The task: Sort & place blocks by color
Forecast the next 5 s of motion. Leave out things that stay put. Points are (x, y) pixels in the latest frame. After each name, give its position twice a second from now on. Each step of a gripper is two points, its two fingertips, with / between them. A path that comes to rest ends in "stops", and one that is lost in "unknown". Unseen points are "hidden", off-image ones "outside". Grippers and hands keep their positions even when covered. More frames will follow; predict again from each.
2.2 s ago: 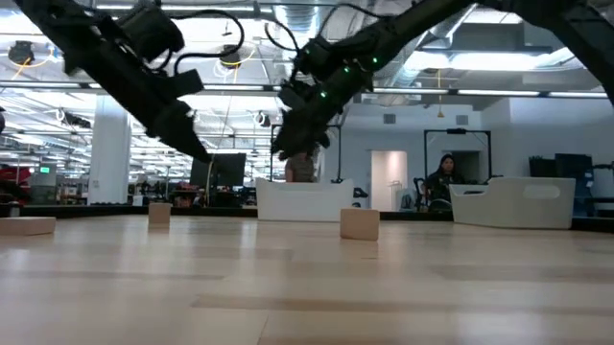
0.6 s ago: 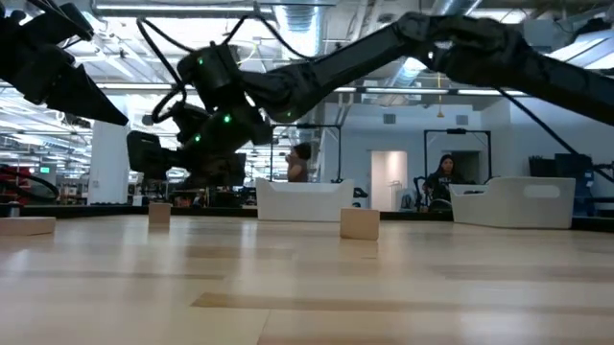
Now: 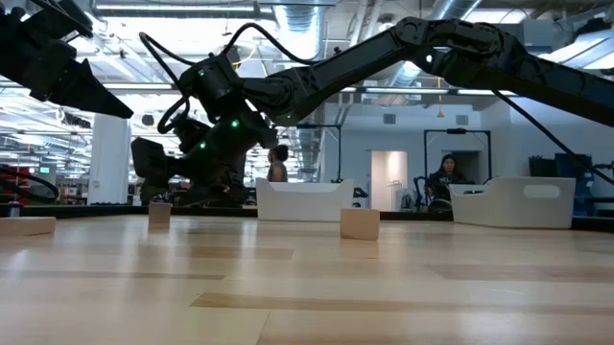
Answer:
tan wooden block: (159, 213) (175, 212) (182, 212) stops
robot's left gripper: (128, 113)/(132, 114) (128, 113)/(132, 113) (126, 116)/(130, 117) (128, 113)/(133, 112) (130, 111)/(136, 110) (129, 113)/(135, 113) (124, 124)/(129, 122) (132, 110)/(139, 109) (132, 111)/(140, 110) (130, 116)/(136, 115) (117, 133)/(121, 128)
robot's right gripper: (145, 195)/(182, 202) (168, 206)/(190, 210) (174, 214)/(185, 214) (178, 186)/(183, 187) (182, 194)/(183, 194) (184, 207)/(185, 208) (175, 148)/(178, 149) (192, 175)/(193, 175) (194, 181)/(194, 181) (175, 176)/(175, 176) (137, 149)/(137, 150)

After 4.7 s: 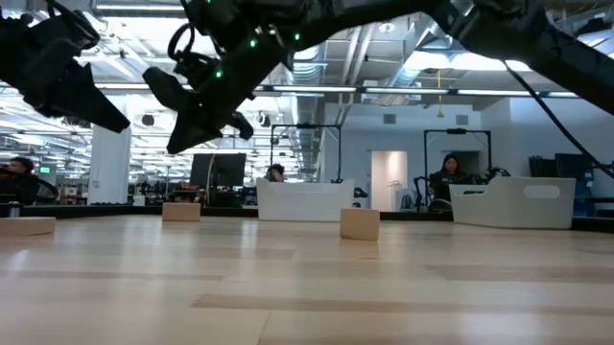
tan wooden block: (181, 212) (181, 212) (181, 212) (181, 212) (181, 212) (182, 211) (185, 209) (190, 191) (196, 149) (202, 106) (201, 90)
robot's left gripper: (124, 127)/(129, 124) (115, 145)/(119, 144) (135, 159)/(145, 169) (185, 185)/(187, 193) (185, 197)/(189, 197) (180, 220)/(182, 222) (183, 217)/(185, 218) (196, 195)/(192, 190) (201, 143)/(189, 131) (211, 120)/(196, 107) (213, 104)/(198, 90)
robot's right gripper: (170, 150)/(170, 150) (128, 197)/(129, 197) (219, 131)/(220, 133) (237, 134)/(243, 143) (232, 123)/(246, 148) (232, 126)/(246, 149) (234, 131)/(247, 151) (250, 159)/(255, 162) (236, 127)/(235, 105) (219, 98)/(222, 78) (211, 89)/(214, 70)

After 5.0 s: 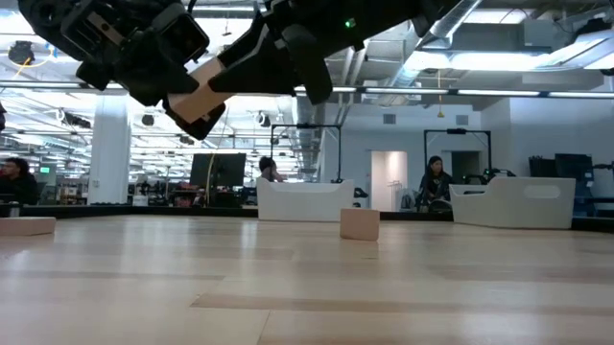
tan wooden block: (201, 90) (201, 80) (201, 80) (307, 108) (412, 135) (488, 166) hidden hidden hidden hidden hidden
robot's left gripper: (213, 104)/(198, 90) (213, 94)/(198, 78) (213, 94)/(196, 76) (241, 122)/(223, 100) (242, 144)/(242, 143) (243, 129)/(250, 133) (235, 138)/(245, 139) (220, 132)/(232, 132) (187, 158)/(194, 156) (141, 175)/(137, 168) (107, 187)/(97, 181)
robot's right gripper: (211, 89)/(214, 70) (206, 82)/(208, 65) (207, 77)/(208, 68) (252, 114)/(255, 106) (391, 133)/(395, 129) (481, 161)/(493, 155) (484, 197)/(499, 190) (471, 181)/(485, 174) (425, 129)/(438, 129) (393, 84)/(402, 91) (382, 109)/(389, 117)

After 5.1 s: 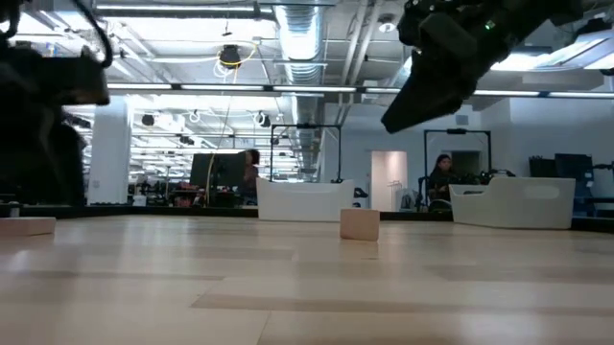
slim wooden block: (25, 226) (18, 226) (19, 226) (46, 210) (72, 194) (135, 150) (189, 132) (223, 107) (233, 104) (240, 105) (248, 111)
robot's left gripper: (88, 201)/(71, 197) (65, 217)/(37, 224) (29, 224)/outside (30, 225)/outside (42, 220)/(22, 226) (139, 156)/(130, 159) (204, 120)/(202, 129) (225, 107)/(225, 117) (230, 101)/(230, 111) (237, 107)/(238, 117) (245, 104)/(247, 112)
robot's right gripper: (381, 121)/(387, 128) (381, 122)/(385, 131) (374, 111)/(378, 123) (374, 111)/(378, 123) (366, 99)/(370, 113) (322, 99)/(332, 118) (242, 100)/(260, 126) (235, 86)/(253, 118) (235, 83)/(252, 114) (234, 90)/(252, 118) (237, 98)/(248, 114)

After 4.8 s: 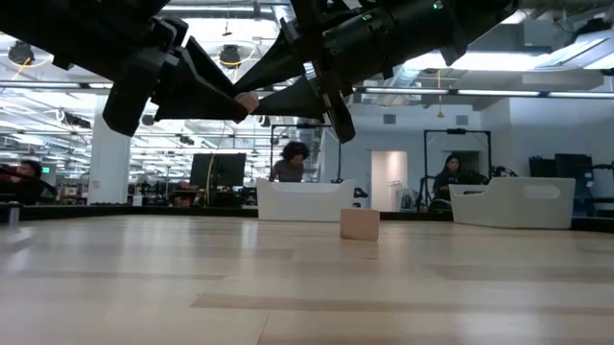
slim wooden block: (245, 103) (252, 125) (349, 138) (440, 154) (530, 170) (531, 178) hidden hidden hidden hidden hidden
robot's left gripper: (241, 100)/(242, 109) (249, 110)/(251, 117) (231, 141)/(233, 148) (231, 143)/(233, 148) (237, 146)/(242, 149) (235, 154)/(239, 158) (235, 156)/(239, 160) (235, 157)/(238, 162) (281, 146)/(283, 148) (319, 106)/(314, 99) (376, 188)/(368, 196)
robot's right gripper: (235, 93)/(250, 115) (249, 121)/(255, 129) (328, 142)/(334, 144) (428, 140)/(433, 141) (520, 164)/(526, 161) (519, 177)/(525, 174) (514, 181)/(522, 178) (501, 198)/(517, 194) (447, 157)/(463, 157) (457, 86)/(459, 104) (504, 45)/(487, 77)

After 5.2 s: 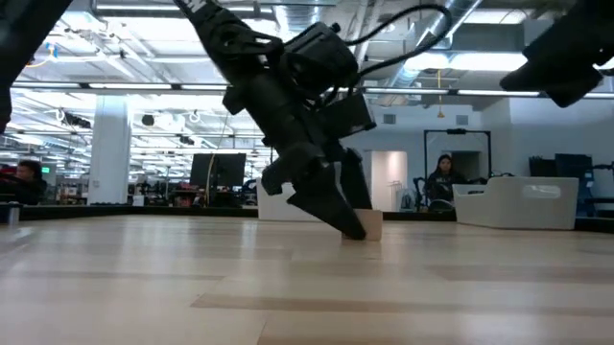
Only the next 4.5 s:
tan wooden block: (362, 224) (356, 220) (377, 167) (389, 131) hidden hidden hidden hidden hidden hidden
white plastic bin: (516, 203) (516, 203) (516, 203) (516, 203) (516, 203) (516, 203) (516, 203) (516, 190) (503, 200) (500, 203)
robot's left gripper: (372, 219)/(361, 231) (354, 220)/(350, 227) (364, 171)/(362, 188) (384, 113)/(383, 136) (385, 103)/(386, 130) (300, 151)/(300, 176) (258, 184)/(257, 207) (259, 164)/(265, 185) (245, 125)/(252, 137) (211, 86)/(220, 90)
robot's right gripper: (520, 54)/(498, 85) (474, 112)/(471, 131) (400, 138)/(412, 165) (370, 106)/(378, 152) (371, 120)/(374, 141) (420, 161)/(431, 166) (493, 181)/(508, 180) (512, 203)/(535, 196) (496, 184)/(522, 178) (435, 123)/(452, 130)

